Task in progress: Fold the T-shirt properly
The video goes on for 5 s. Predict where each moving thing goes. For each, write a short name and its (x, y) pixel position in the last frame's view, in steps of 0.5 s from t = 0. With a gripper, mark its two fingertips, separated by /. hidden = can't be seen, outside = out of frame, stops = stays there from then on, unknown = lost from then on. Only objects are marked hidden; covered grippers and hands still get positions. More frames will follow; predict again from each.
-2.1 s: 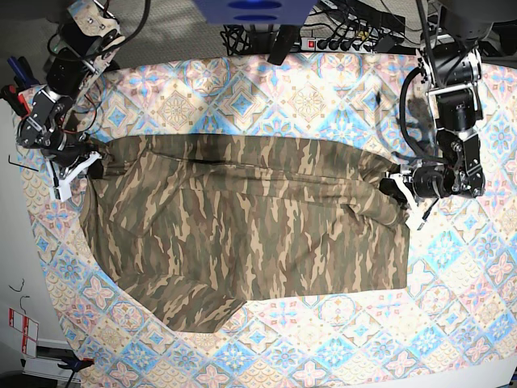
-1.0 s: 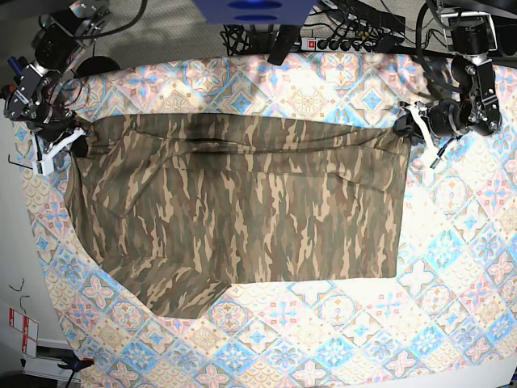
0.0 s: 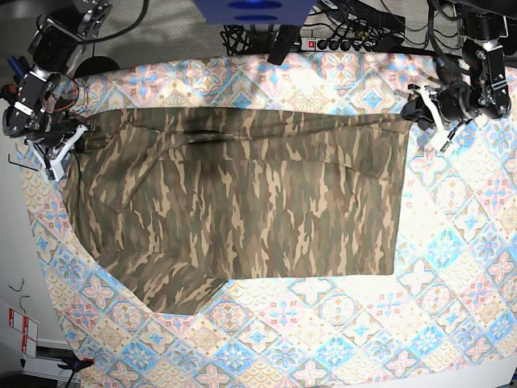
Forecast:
robot's left gripper: (405, 93)/(404, 93) (410, 99)/(408, 98) (423, 112)/(408, 104) (452, 134)/(431, 124) (454, 209)/(431, 197) (412, 234)/(389, 225) (409, 239)/(386, 235) (415, 251)/(394, 252) (414, 241)/(394, 243) (414, 231)/(394, 233) (412, 232)/(392, 234)
robot's right gripper: (78, 121)/(76, 121) (76, 125)/(73, 125) (76, 134)/(57, 136) (40, 163)/(20, 167) (47, 206)/(26, 209) (76, 209)/(57, 213) (84, 212)/(64, 216) (116, 246)/(97, 246) (102, 253)/(76, 250) (93, 215)/(68, 212) (139, 220)/(120, 220)

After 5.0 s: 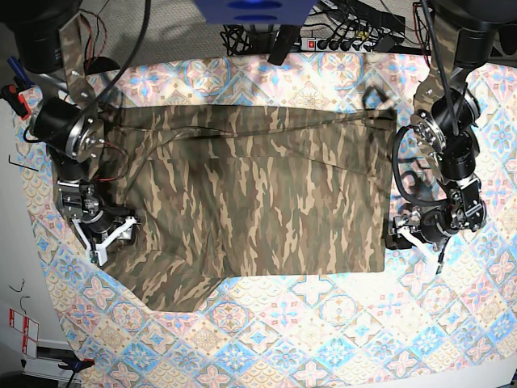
camouflage T-shirt: (225, 199) (225, 199) (225, 199) (225, 199) (224, 199) (221, 197) (221, 197) (223, 197) (220, 197) (212, 197) (207, 197)
robot's left gripper: (412, 232)/(392, 234) (399, 237)/(378, 238) (392, 263)/(376, 264) (395, 234)/(375, 239) (352, 230)/(333, 231) (358, 212)/(350, 212) (371, 205)/(364, 205) (375, 209)/(368, 209) (351, 231)/(345, 230) (362, 233)/(357, 232) (374, 229)/(369, 228)
robot's right gripper: (139, 220)/(120, 220) (129, 218)/(123, 218) (126, 215)/(121, 215) (134, 216)/(114, 216) (119, 215)/(98, 215) (72, 220)/(48, 214) (70, 220)/(42, 213) (96, 208)/(68, 202) (101, 216)/(97, 215) (78, 206)/(76, 206) (56, 197)/(54, 197)

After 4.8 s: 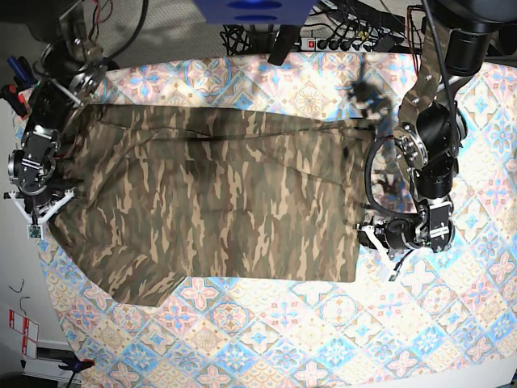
robot's left gripper: (371, 231)/(366, 230) (376, 238)/(369, 237) (375, 263)/(349, 260) (334, 240)/(310, 237) (383, 252)/(359, 253) (335, 242)/(312, 240) (319, 238)/(315, 237) (369, 245)/(365, 244) (375, 269)/(347, 262) (355, 244)/(329, 241) (323, 233)/(311, 232)
robot's right gripper: (52, 207)/(50, 207) (61, 194)/(59, 194) (62, 192)/(60, 192) (62, 191)/(60, 191) (62, 181)/(60, 181) (63, 181)/(61, 181) (74, 188)/(72, 188) (58, 194)/(56, 194) (60, 182)/(58, 183) (62, 172)/(60, 173) (62, 173)/(60, 174)

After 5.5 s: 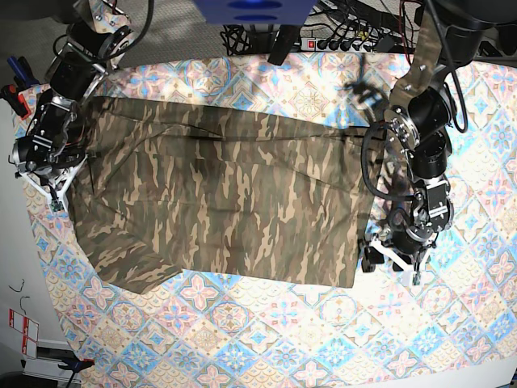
camouflage T-shirt: (212, 194) (209, 192) (207, 190) (207, 186) (210, 181) (221, 172) (229, 165) (222, 151) (224, 147) (248, 174) (220, 157)
robot's left gripper: (389, 260)/(364, 260) (359, 241)/(334, 241) (310, 238)/(294, 236) (316, 234)/(313, 234) (335, 227)/(333, 227) (397, 238)/(394, 237) (416, 208)/(413, 206) (431, 193)/(428, 191) (441, 181)/(438, 179) (464, 183)/(461, 182) (471, 174)/(468, 173)
robot's right gripper: (64, 166)/(62, 167) (58, 171)/(56, 171) (56, 169)/(54, 169) (56, 168)/(54, 168) (59, 167)/(57, 168) (76, 166)/(74, 167) (78, 165)/(76, 166) (75, 149)/(72, 149) (75, 146)/(73, 146) (82, 211)/(80, 212) (51, 152)/(49, 152)

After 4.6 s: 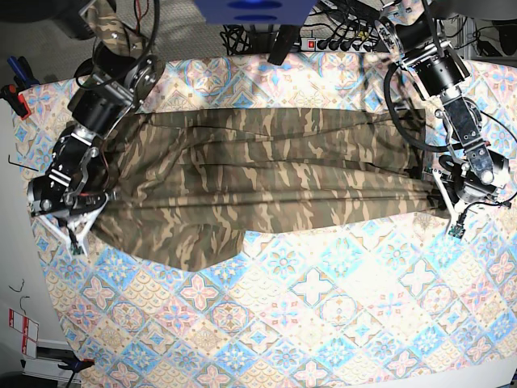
camouflage T-shirt: (253, 179) (212, 152) (212, 152) (212, 152) (212, 152) (212, 152) (212, 152) (212, 152) (212, 151) (210, 150) (207, 144)
robot's left gripper: (467, 190)/(465, 189) (460, 168)/(458, 167) (456, 212)/(449, 209) (409, 229)/(385, 216) (394, 216)/(369, 202) (394, 217)/(369, 204) (396, 212)/(371, 198) stops
robot's right gripper: (82, 205)/(79, 205) (58, 144)/(56, 144) (86, 132)/(84, 132) (86, 130)/(78, 133) (82, 132)/(63, 136) (38, 141)/(6, 141) (124, 215)/(95, 221) (127, 201)/(101, 205) (133, 182)/(113, 190) (119, 179)/(118, 179) (63, 203)/(62, 203)

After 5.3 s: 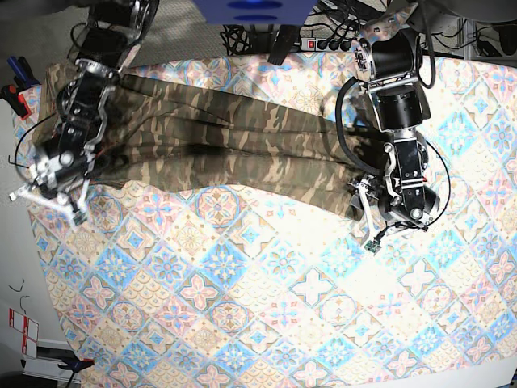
camouflage T-shirt: (205, 139) (204, 136) (203, 134) (202, 132) (202, 132) (202, 132) (202, 132) (202, 132) (201, 131) (205, 139) (212, 150)
robot's left gripper: (394, 210)/(370, 196) (392, 209)/(367, 195) (395, 208)/(371, 195) (395, 207)/(370, 193) (396, 207)/(370, 193) (415, 225)/(386, 208) (418, 194)/(385, 179) (371, 167)/(344, 156) (344, 171)/(320, 164) (332, 171)/(328, 169) (357, 208)/(353, 207)
robot's right gripper: (48, 172)/(47, 172) (100, 140)/(99, 141) (59, 75)/(59, 76) (71, 81)/(59, 88) (20, 69)/outside (20, 104)/outside (37, 104)/(8, 123) (39, 101)/(10, 119) (40, 95)/(12, 114) stops

